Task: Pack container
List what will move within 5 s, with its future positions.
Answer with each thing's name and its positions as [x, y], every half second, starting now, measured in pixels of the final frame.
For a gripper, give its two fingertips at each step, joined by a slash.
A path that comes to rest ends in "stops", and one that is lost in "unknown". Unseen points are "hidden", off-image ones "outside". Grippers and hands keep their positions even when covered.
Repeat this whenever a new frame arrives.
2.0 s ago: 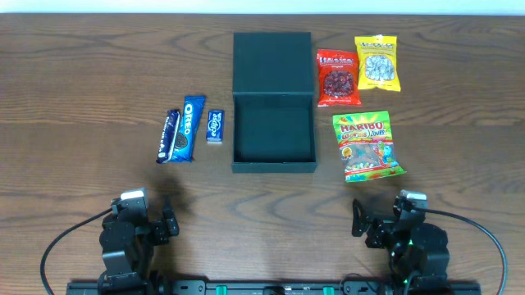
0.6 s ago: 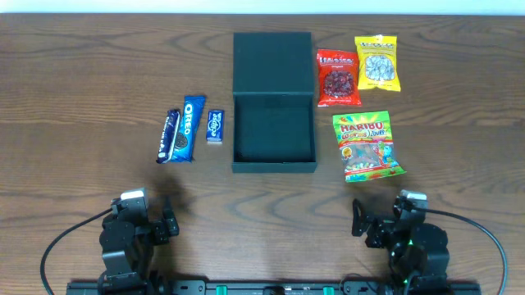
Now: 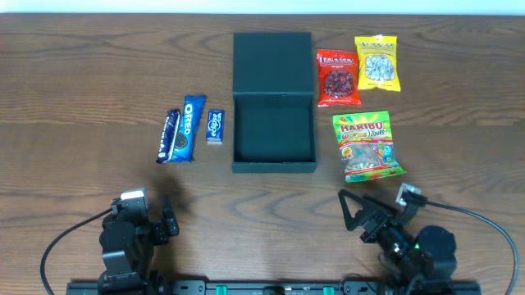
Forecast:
green Haribo candy bag: [367, 146] [367, 146] [367, 146] [366, 139] [366, 143] [314, 128] [279, 123] [266, 130] stops
left gripper: [167, 197]/[115, 202] [167, 197]/[115, 202] [167, 197]/[115, 202] [167, 197]/[115, 202] [167, 197]/[115, 202] [167, 197]/[115, 202] [167, 197]/[115, 202] [167, 197]/[115, 202] [167, 197]/[115, 202] [169, 196]/[115, 200] [170, 185]/[111, 189]
right gripper: [341, 192]/[367, 197] [342, 153]/[386, 152] [350, 148]/[395, 148] [356, 143]/[381, 144] [359, 148]/[379, 147] [309, 140]/[329, 133] [271, 135]/[298, 123] [250, 134]/[289, 120] [267, 135]/[314, 119] [297, 161]/[351, 146] [324, 166]/[384, 156]

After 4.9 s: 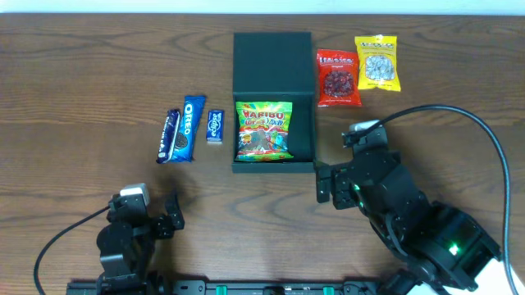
blue Oreo pack: [188, 129] [188, 129] [188, 129] [188, 129] [188, 129] [188, 129] [190, 128] [189, 120] [222, 110] [281, 115] [291, 120]
left gripper: [174, 192]/[115, 196] [157, 160]/[95, 162] [200, 128]/[149, 126] [201, 129]/[159, 127] [202, 131]/[168, 128] [199, 132]/[175, 130] [197, 133]/[181, 131] [194, 126]/[179, 125] [226, 129]/[209, 124] [286, 129]/[271, 124] [297, 131]/[282, 124]
right gripper: [319, 170]/[379, 157] [343, 151]/[404, 149] [344, 145]/[405, 144] [344, 146]/[406, 145] [345, 147]/[406, 145] [341, 147]/[402, 144] [342, 145]/[403, 143] [376, 142]/[439, 142] [384, 150]/[450, 151] [372, 154]/[436, 147] [369, 159]/[432, 151]

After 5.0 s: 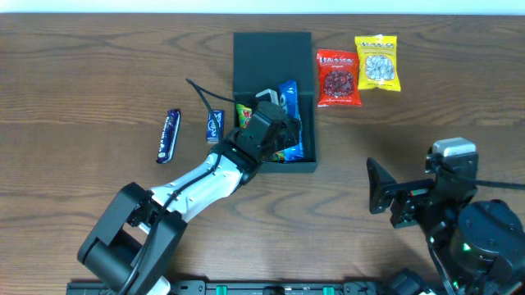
blue Oreo pack: [291, 120] [299, 132] stops
yellow candy bag: [378, 63] [378, 63] [378, 63] [378, 63] [378, 63] [378, 63] [379, 61] [377, 53] [373, 42] [325, 70] [277, 103]
left gripper: [297, 131]/[282, 124] [310, 128]/[284, 119] [276, 121]/[240, 111] [241, 121]/[196, 115] [220, 121]/[170, 117] [221, 121]/[170, 117] [221, 121]/[170, 117] [219, 123]/[166, 119] [214, 125]/[160, 122] [208, 132]/[151, 130] [205, 143]/[146, 138]
right gripper: [369, 159]/[432, 151] [369, 159]/[432, 151] [366, 151]/[429, 143] [369, 96]/[421, 95] [371, 52]/[412, 55] [364, 53]/[399, 57] [367, 60]/[389, 63] [368, 54]/[384, 55] [364, 45]/[381, 43] [318, 72]/[334, 67] [273, 108]/[285, 99]

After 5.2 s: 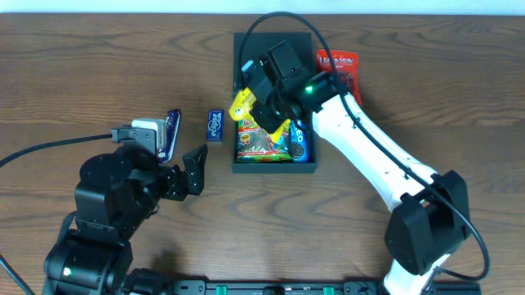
red candy bag: [338, 78] [338, 78] [338, 78] [338, 78] [338, 78] [336, 76] [337, 69] [339, 44] [274, 97] [258, 134] [264, 143]
right gripper: [258, 120]/[269, 110] [265, 125]/[274, 114] [270, 102]/[286, 80] [295, 73]/[317, 58] [321, 70]/[355, 67] [326, 81]/[346, 79] [332, 75]/[346, 74] [335, 56]/[350, 52] [280, 105]/[289, 93] [263, 136]/[272, 124] [264, 138]/[273, 125]

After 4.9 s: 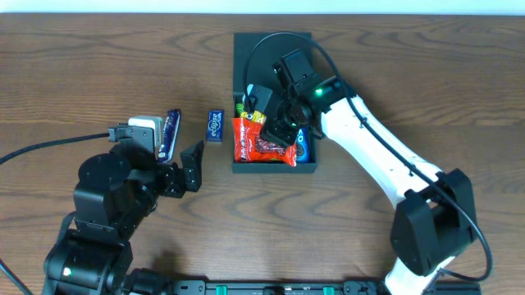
left gripper: [201, 142]/[142, 138] [201, 142]/[142, 138] [201, 142]/[142, 138] [201, 143]/[142, 139] [201, 143]/[142, 139] [201, 143]/[142, 139] [193, 141]/[135, 138] [192, 136]/[140, 134] [195, 134]/[150, 132] [189, 132]/[148, 130] [189, 134]/[153, 133]
right gripper: [263, 138]/[272, 125] [267, 134]/[276, 122] [267, 146]/[274, 137] [264, 136]/[271, 127] [258, 109]/[264, 101] [253, 116]/[260, 108] [258, 100]/[264, 92] [293, 84]/[298, 73] [331, 60]/[338, 56] [334, 102]/[355, 95] [337, 159]/[350, 120]

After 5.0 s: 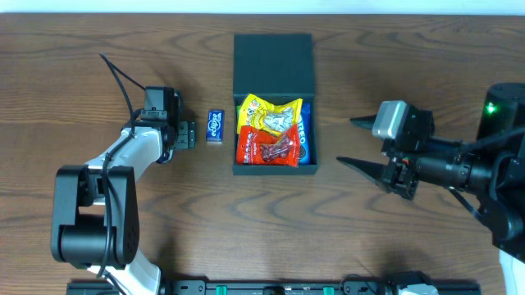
dark blue chocolate bar: [169, 136] [171, 136] [171, 136] [171, 136] [172, 136] [174, 125] [178, 98] [266, 100] [296, 123] [302, 130] [307, 136]
left gripper: [189, 134]/[153, 133] [182, 134]/[164, 134] [179, 113]/[159, 112] [178, 117]/[158, 116] [181, 129]/[165, 128] [181, 122]/[169, 120] [185, 98]/[171, 98] [272, 105]/[259, 100] [301, 128]/[289, 124] [312, 125]/[290, 118] [322, 122]/[291, 113]
right gripper: [337, 159]/[350, 120] [332, 172]/[356, 108] [336, 161]/[365, 100] [338, 156]/[369, 96] [338, 156]/[369, 97] [338, 154]/[371, 95] [340, 145]/[376, 85] [336, 152]/[367, 88] [335, 181]/[362, 120] stops

